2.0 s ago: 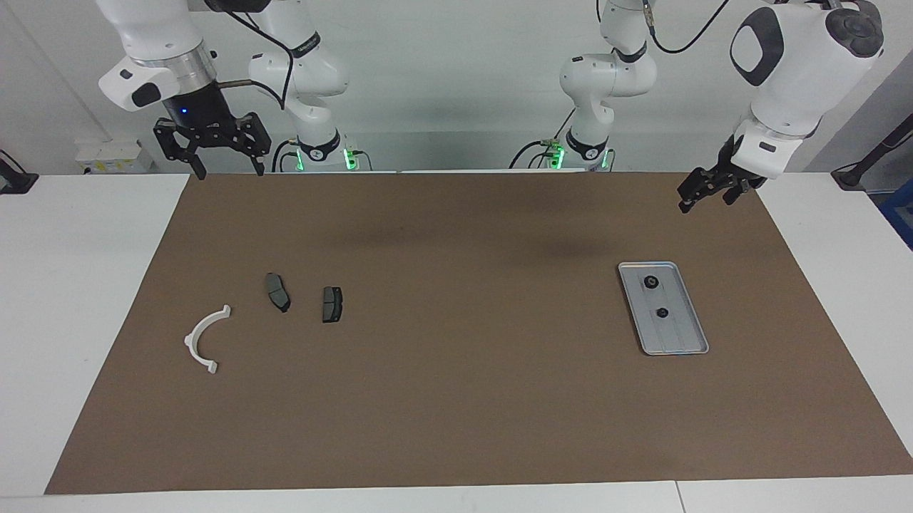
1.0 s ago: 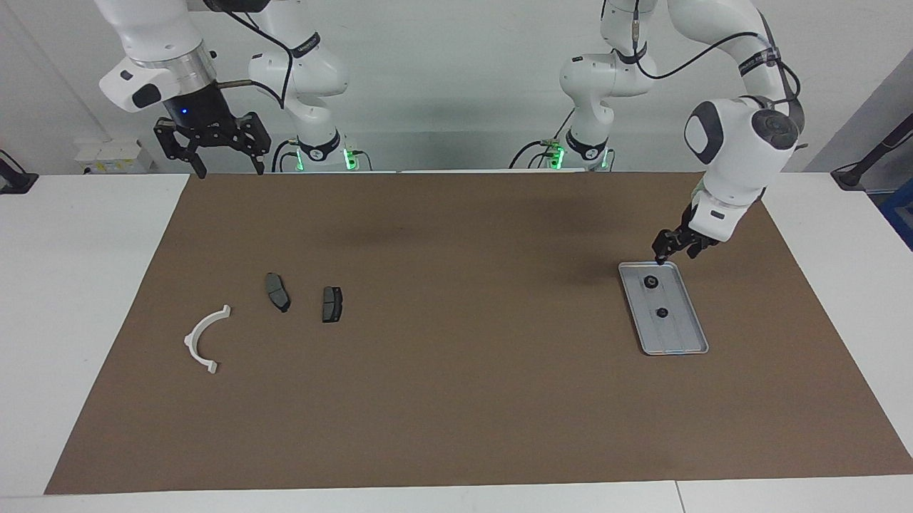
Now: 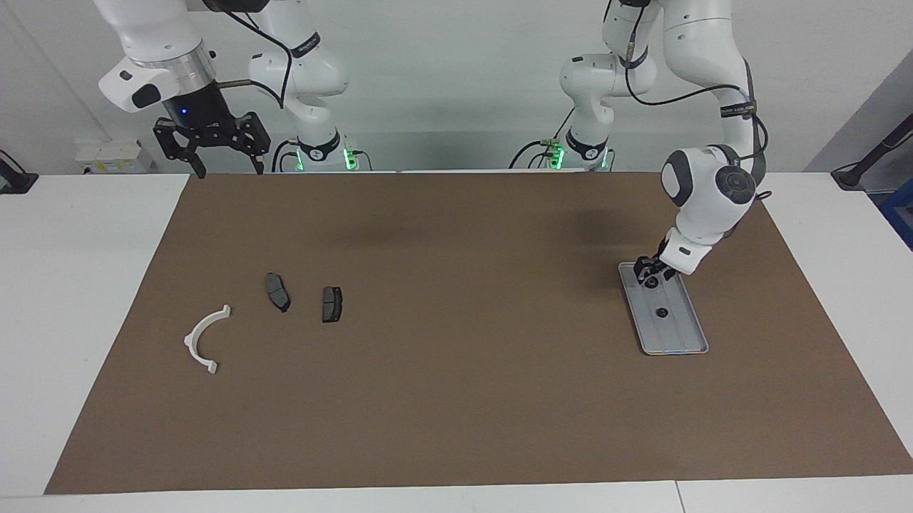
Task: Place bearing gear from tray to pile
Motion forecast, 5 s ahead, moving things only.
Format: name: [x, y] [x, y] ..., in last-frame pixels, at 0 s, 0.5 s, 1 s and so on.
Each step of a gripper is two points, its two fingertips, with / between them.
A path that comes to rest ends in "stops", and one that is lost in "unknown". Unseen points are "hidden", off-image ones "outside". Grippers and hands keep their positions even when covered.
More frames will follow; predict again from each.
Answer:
larger black bearing gear: [651, 282] [651, 282] [650, 282] [637, 283] [513, 290] [481, 303] [483, 306] [491, 306] stops
robot's left gripper: [642, 283]/[667, 279] [642, 285]/[663, 282] [645, 285]/[659, 283] [631, 288]/[643, 284] [512, 294]/[524, 288] [483, 311]/[495, 305] [480, 313]/[493, 306] [536, 313]/[566, 292] [613, 324]/[642, 303] [646, 319]/[681, 310] [650, 318]/[679, 312]
robot's right gripper: [205, 175]/[259, 171] [205, 175]/[259, 171] [206, 175]/[260, 171] [206, 175]/[260, 171] [206, 175]/[260, 171] [206, 175]/[260, 171] [206, 175]/[260, 172] [232, 173]/[284, 175] [365, 203]/[407, 215] [449, 254]/[485, 270] [469, 290]/[504, 306]

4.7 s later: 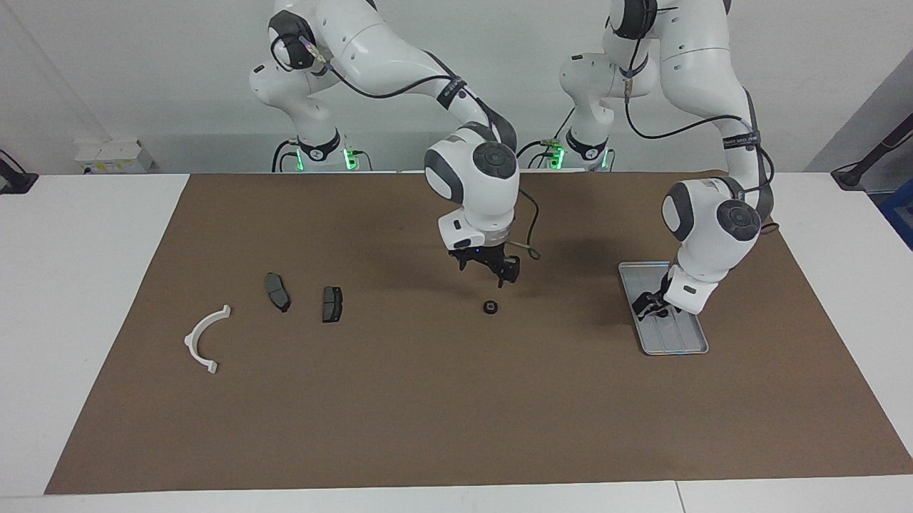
larger black bearing gear: [491, 306] [491, 306] [491, 306] [491, 306] [491, 306] [485, 307] [433, 309] [322, 317] [254, 349] [274, 373] [282, 377]
smaller black bearing gear: [662, 312] [662, 312] [662, 312] [662, 312] [661, 310] [649, 305] [602, 304] [529, 299] [481, 299] stops
robot's left gripper: [643, 319]/[678, 311] [656, 318]/[678, 313] [654, 316]/[672, 312] [657, 315]/[666, 313] [663, 310]/[672, 307] [655, 308]/[663, 305] [616, 309]/[624, 305] [519, 298]/[528, 294] [487, 306]/[495, 302] [481, 308]/[489, 303] [480, 311]/[496, 302]
robot's right gripper: [465, 271]/[500, 287] [470, 295]/[504, 311] [472, 295]/[507, 310] [474, 297]/[507, 310] [479, 301]/[503, 311] [485, 304]/[498, 309] [437, 314]/[452, 318] [303, 312]/[322, 310] [241, 351]/[260, 347] [265, 374]/[282, 370] [275, 378]/[291, 374]

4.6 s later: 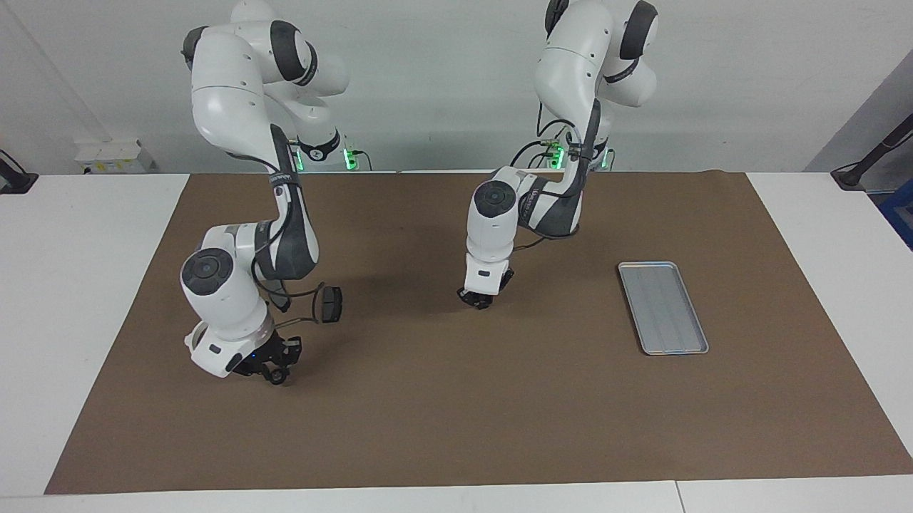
smaller black bearing gear: [476, 304] [484, 304] [484, 304] [484, 304] [484, 304] [484, 304] [484, 304] [466, 305] [412, 310] [252, 338] [247, 366]
robot's left gripper: [479, 309]/[487, 304] [493, 313]/[514, 298] [638, 274]/[671, 254] [686, 220]/[722, 205] [695, 214]/[732, 202] [690, 219]/[728, 208] [691, 225]/[728, 214] [692, 227]/[729, 215] [692, 226]/[729, 215] [700, 212]/[739, 202] [697, 203]/[738, 193]
robot's right gripper: [269, 377]/[285, 373] [275, 378]/[291, 374] [304, 347]/[347, 343] [422, 285]/[461, 297] [466, 285]/[502, 298] [466, 294]/[501, 308] [467, 301]/[496, 312] [478, 306]/[487, 310] [409, 307]/[420, 310] [243, 342]/[256, 339] [245, 373]/[256, 371]

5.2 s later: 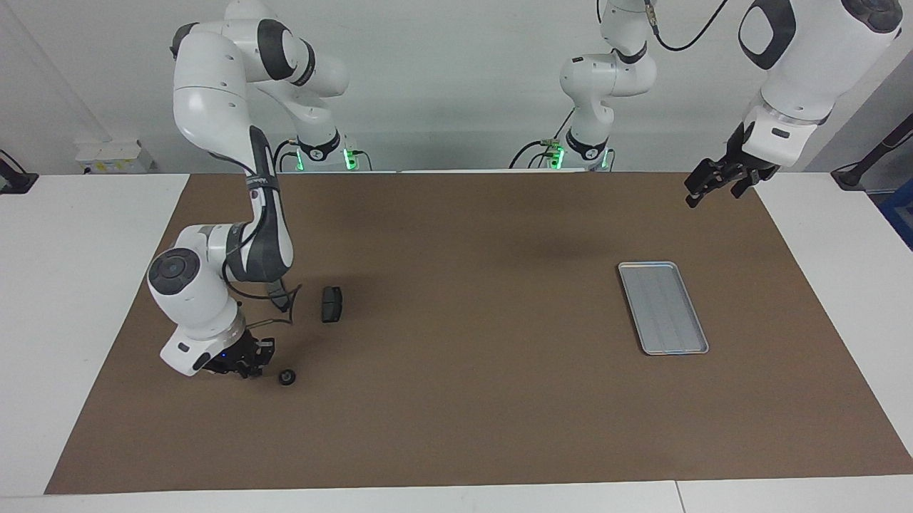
robot's right gripper: [246, 375]/[258, 373] [244, 379]/[256, 377] [236, 377]/[273, 368] [223, 331]/[275, 318] [215, 307]/[270, 295] [211, 230]/[267, 221] [198, 191]/[252, 186] [201, 188]/[256, 183] stops

